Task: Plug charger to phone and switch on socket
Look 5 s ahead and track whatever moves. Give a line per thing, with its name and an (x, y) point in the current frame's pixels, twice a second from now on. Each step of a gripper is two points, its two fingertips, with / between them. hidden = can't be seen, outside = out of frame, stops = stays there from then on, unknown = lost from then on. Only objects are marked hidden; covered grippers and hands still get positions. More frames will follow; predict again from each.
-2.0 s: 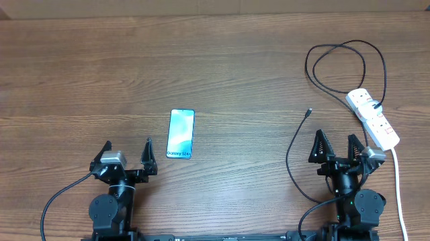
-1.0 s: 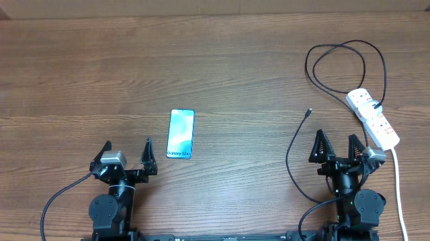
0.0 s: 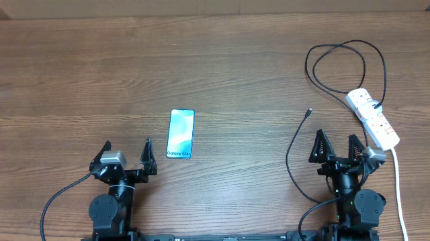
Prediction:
robot's left gripper: (111, 143)/(146, 140) (111, 143)/(146, 140) (116, 142)/(150, 141) (123, 148)/(157, 149) (121, 149)/(156, 151) (122, 134)/(158, 134) (144, 120)/(181, 123) (157, 127)/(190, 128) (161, 130)/(192, 132) (163, 129)/(193, 130) (165, 135)/(194, 137)

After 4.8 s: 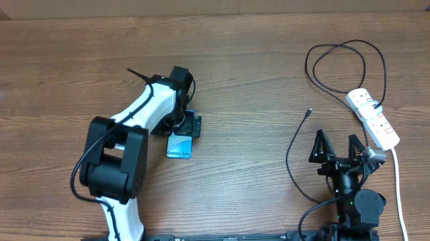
blue-screen Galaxy phone: (181, 134) (181, 134) (181, 134) (180, 135) (181, 130) (182, 123) (183, 116) (189, 115) (199, 117) (212, 121) (221, 123)
robot's left gripper: (164, 135)/(194, 136) (169, 137)/(191, 137) (171, 137)/(189, 137) (170, 137)/(189, 138) (170, 132)/(188, 133) (169, 130)/(188, 130) (171, 121)/(192, 120) (178, 119)/(200, 118) (185, 120)/(208, 121) (203, 127)/(225, 125) (212, 129)/(233, 126)

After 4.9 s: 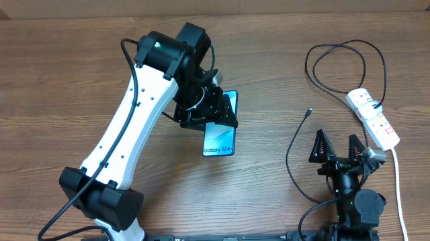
blue-screen Galaxy phone: (220, 123) (224, 121) (224, 118) (224, 117) (213, 114) (203, 110) (204, 108) (209, 106) (210, 105) (204, 106) (213, 103)
robot's left gripper: (210, 129)/(231, 125) (214, 127)/(234, 121) (211, 124)/(231, 115) (215, 124)/(234, 114) (203, 119)/(223, 113) (191, 115)/(211, 111) (196, 116)/(217, 115) (197, 117)/(217, 117) (199, 105)/(219, 102) (193, 111)/(212, 102) (204, 108)/(222, 98)
robot's right gripper: (321, 131)/(351, 136) (321, 131)/(351, 136) (321, 131)/(351, 136) (321, 131)/(351, 136) (321, 131)/(351, 136) (321, 131)/(351, 136) (321, 131)/(351, 136) (321, 131)/(351, 136) (321, 131)/(351, 136) (315, 132)/(342, 135) (286, 153)/(293, 148)

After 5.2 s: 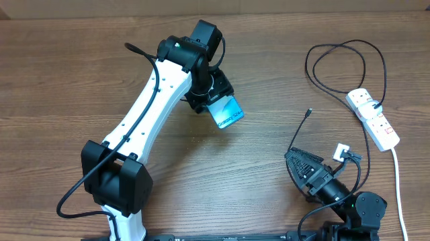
blue-screen Galaxy phone: (218, 102) (229, 100) (232, 100) (234, 97) (236, 98) (241, 101) (248, 104) (251, 106) (250, 106) (251, 106) (243, 111)
robot's left gripper: (212, 107)/(229, 95) (223, 105)/(239, 92) (226, 107)/(243, 93) (229, 103)/(245, 89) (232, 105)/(247, 91) (237, 108)/(254, 95) (244, 111)/(261, 99) (245, 111)/(263, 99) (244, 112)/(262, 100) (244, 112)/(261, 100) (216, 101)/(244, 80)
robot's right gripper: (288, 151)/(293, 148) (294, 142)/(300, 142) (288, 125)/(301, 130) (245, 121)/(260, 117) (244, 108)/(259, 107) (248, 104)/(260, 106) (249, 106)/(256, 107) (250, 107)/(255, 107) (249, 109)/(252, 109) (250, 109)/(251, 109) (245, 115)/(245, 116)

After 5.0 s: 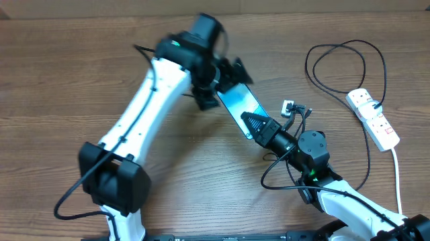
blue-screen Galaxy phone: (243, 111) (232, 122) (221, 133) (218, 135) (219, 133) (215, 130) (209, 129) (205, 127) (201, 125) (200, 124) (200, 120)
robot's left gripper: (216, 101)/(244, 80) (139, 86)/(170, 64) (113, 110)/(153, 99) (103, 151)/(142, 138) (151, 136)/(176, 120) (169, 141)/(187, 117) (185, 133)/(197, 112) (196, 126)/(203, 114) (199, 121)/(199, 120) (199, 120)/(199, 120) (199, 116)/(199, 116)
robot's right gripper: (245, 115)/(245, 116) (240, 124)/(240, 124) (224, 138)/(224, 138) (223, 139)/(223, 139) (224, 137)/(224, 137) (211, 140)/(211, 140) (210, 133)/(210, 133) (202, 133)/(202, 133) (201, 131)/(201, 131) (202, 129)/(202, 130) (201, 125)/(199, 132)

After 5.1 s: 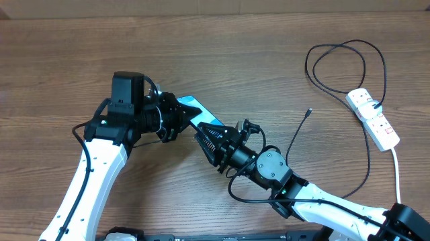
blue-screen Galaxy phone: (200, 120) (183, 129) (184, 140) (186, 144) (186, 143) (186, 142) (187, 140) (187, 139) (188, 135) (196, 109) (198, 90)
black charger cable plug: (308, 112) (308, 112) (308, 112) hidden hidden hidden hidden hidden hidden (262, 140) (239, 141)
robot's left gripper: (198, 114)/(198, 113) (177, 122)/(177, 122) (185, 138)/(185, 138) (185, 138)/(186, 138) (186, 137)/(186, 137) (186, 136)/(186, 135) (186, 132)/(186, 132) (186, 132)/(187, 132) (186, 132)/(187, 132) (198, 100)/(198, 100) (202, 74)/(202, 74)
robot's right gripper: (201, 125)/(198, 134) (202, 131)/(206, 155) (226, 135)/(251, 146) (287, 107)/(314, 124) (297, 117)/(316, 127) (289, 122)/(289, 122) (276, 123)/(286, 126) (285, 122)/(289, 123) (282, 124)/(283, 124) (261, 141)/(261, 141) (238, 145)/(238, 145)

